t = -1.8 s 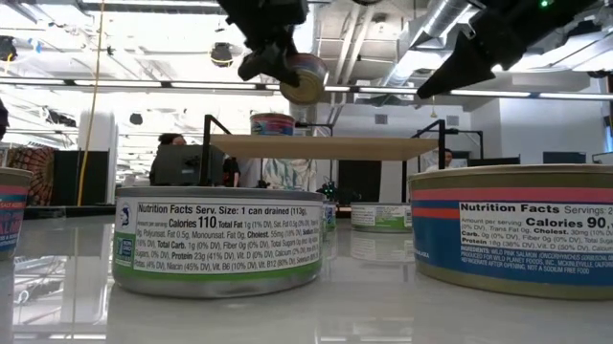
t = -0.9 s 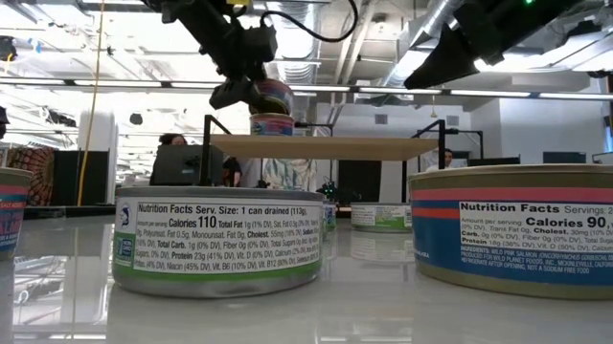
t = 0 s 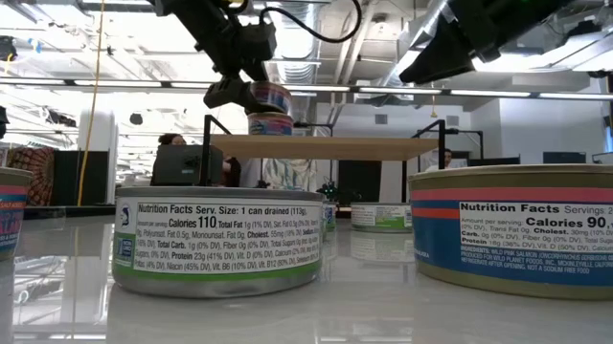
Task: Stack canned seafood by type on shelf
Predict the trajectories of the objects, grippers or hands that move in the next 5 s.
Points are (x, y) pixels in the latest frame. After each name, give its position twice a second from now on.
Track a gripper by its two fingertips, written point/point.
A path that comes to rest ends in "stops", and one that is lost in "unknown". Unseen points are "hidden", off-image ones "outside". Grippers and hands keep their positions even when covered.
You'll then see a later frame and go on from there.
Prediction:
pink and blue salmon can: (268, 98) (269, 99) (270, 99) (272, 102) (252, 137) (104, 176) (33, 180) (40, 180) (56, 180) (68, 182) (80, 183)
robot's left gripper: (268, 91)/(260, 112) (268, 86)/(260, 107) (266, 91)/(256, 108) (266, 89)/(257, 107) (255, 92)/(243, 103) (253, 73)/(246, 81) (243, 75)/(234, 77) (150, 67)/(127, 33) (126, 136)/(83, 108) (139, 147)/(86, 119) (103, 184)/(54, 170)
robot's right gripper: (400, 79)/(414, 80) (399, 77)/(412, 78) (397, 74)/(411, 77) (395, 70)/(409, 73) (401, 84)/(411, 78) (401, 55)/(411, 53) (394, 68)/(401, 66) (398, 95)/(393, 91) (386, 89)/(383, 91) stops

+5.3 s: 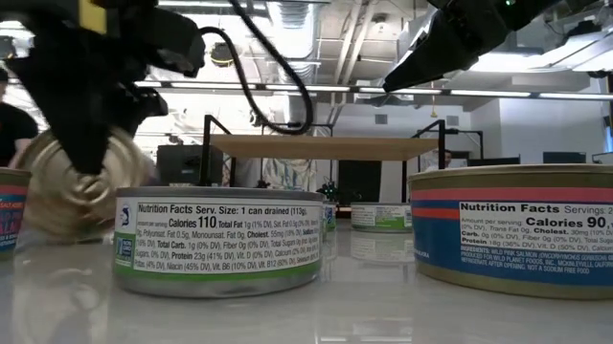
pink and blue salmon can: (86, 183) (191, 126) (273, 99) (289, 116) (290, 121) (291, 126) (280, 127) (259, 126) (250, 125) stops
robot's left gripper: (116, 176)/(92, 169) (221, 103)/(226, 95) (264, 107)/(275, 95) (279, 126)/(290, 112) (277, 120)/(294, 103) (284, 111)/(300, 104) (271, 120)/(286, 123) (239, 112)/(251, 118) (274, 60)/(277, 60) (242, 109)/(232, 116) (223, 171)/(207, 183)
robot's right gripper: (384, 86)/(382, 90) (389, 103)/(386, 104) (373, 81)/(369, 92) (372, 76)/(367, 89) (372, 75)/(367, 88) (366, 72)/(364, 85) (367, 70)/(364, 84) (367, 70)/(364, 83) (393, 82)/(385, 89) (429, 52)/(424, 63) (422, 73)/(418, 80)

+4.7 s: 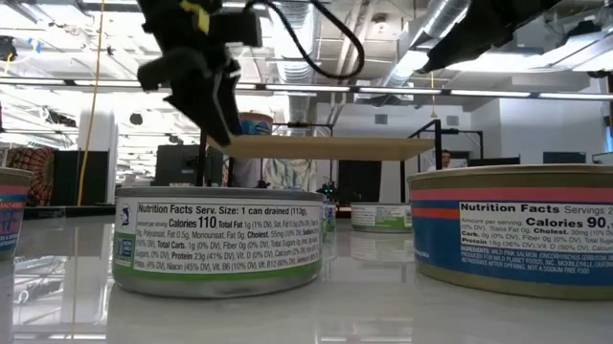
pink and blue salmon can: hidden hidden hidden hidden hidden (190, 187) (193, 187) (193, 187) (193, 187) (200, 156) (230, 104)
robot's left gripper: (239, 136)/(228, 146) (210, 189)/(191, 204) (192, 202)/(187, 206) (173, 199)/(173, 199) (158, 205)/(158, 205) (149, 217)/(149, 217) (160, 109)/(154, 109) (226, 136)/(181, 127) (210, 185)/(163, 170) (199, 166)/(172, 156) (252, 57)/(252, 50)
robot's right gripper: (427, 59)/(422, 69) (420, 68)/(416, 77) (412, 58)/(410, 69) (408, 50)/(407, 64) (406, 47)/(407, 65) (405, 45)/(407, 64) (405, 45)/(406, 63) (404, 38)/(405, 59) (405, 37)/(406, 58) (405, 38)/(405, 58) (400, 41)/(402, 58)

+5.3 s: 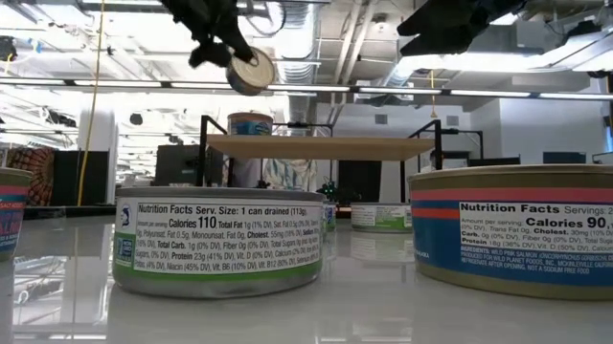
pink and blue salmon can: (251, 72) (252, 79) (254, 87) (260, 96) (263, 94) (262, 90) (262, 91) (262, 94) (261, 97) (260, 98) (257, 102)
robot's left gripper: (243, 70)/(250, 59) (257, 77)/(263, 63) (248, 87)/(254, 72) (256, 99)/(263, 84) (257, 101)/(264, 84) (257, 91)/(264, 74) (254, 98)/(263, 82) (257, 97)/(266, 82) (257, 99)/(265, 83) (254, 103)/(265, 86) (249, 106)/(261, 91)
robot's right gripper: (397, 34)/(399, 53) (345, 39)/(355, 32) (292, 93)/(303, 86) (282, 104)/(287, 100) (284, 108)/(288, 104) (278, 102)/(282, 100) stops

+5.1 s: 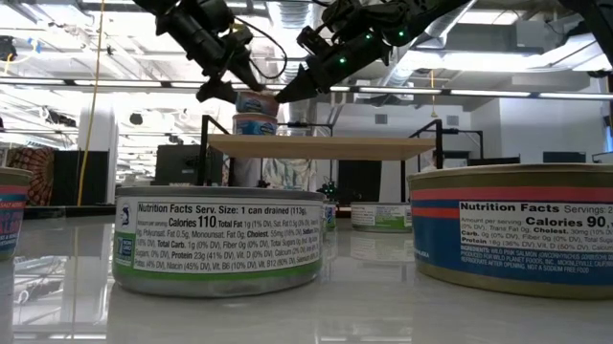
pink and blue salmon can: hidden hidden hidden hidden hidden hidden hidden (272, 203) (255, 195) stops
robot's left gripper: (246, 108)/(258, 94) (243, 100)/(253, 90) (253, 54)/(249, 49) (273, 95)/(265, 98) (286, 156)/(296, 162) (284, 181)/(295, 187) (272, 189)/(279, 197) (252, 204)/(253, 207) (244, 143)/(242, 143) (280, 126)/(263, 133) (275, 174)/(252, 175)
robot's right gripper: (275, 100)/(280, 101) (277, 101)/(282, 101) (318, 85)/(322, 86) (362, 55)/(366, 64) (381, 49)/(387, 57) (404, 28)/(406, 41) (410, 9)/(409, 27) (409, 8)/(409, 26) (409, 7)/(409, 27) (407, 9)/(407, 28) (405, 19)/(405, 36)

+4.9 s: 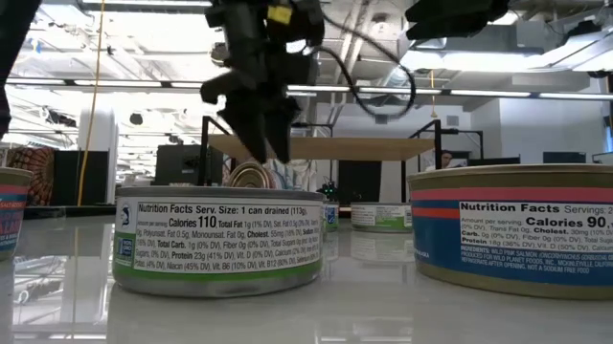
pink and blue salmon can: (255, 195) (241, 195) (236, 173) (267, 105) (278, 57) (269, 67) (261, 77) (262, 80) (261, 80) stops
robot's left gripper: (282, 163)/(260, 164) (256, 190)/(230, 189) (233, 187)/(213, 187) (292, 85)/(291, 79) (271, 54)/(279, 44) (263, 59)/(269, 44) (255, 80)/(261, 66) (258, 84)/(264, 69) (256, 87)/(264, 71) (253, 91)/(263, 71) (248, 97)/(259, 77)
robot's right gripper: (405, 19)/(405, 36) (401, 28)/(402, 40) (393, 15)/(396, 26) (395, 18)/(398, 28) (368, 30)/(375, 32) (332, 59)/(340, 63) (287, 66)/(296, 68) (285, 72)/(291, 76) stops

